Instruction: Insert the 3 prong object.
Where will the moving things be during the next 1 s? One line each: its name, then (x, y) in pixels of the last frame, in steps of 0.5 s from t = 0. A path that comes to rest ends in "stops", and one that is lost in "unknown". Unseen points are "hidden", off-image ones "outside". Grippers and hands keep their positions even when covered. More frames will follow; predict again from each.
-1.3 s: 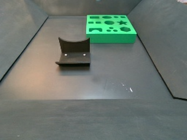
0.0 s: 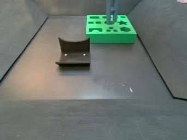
gray-blue three-prong object: (112, 9) (112, 11) (112, 14)

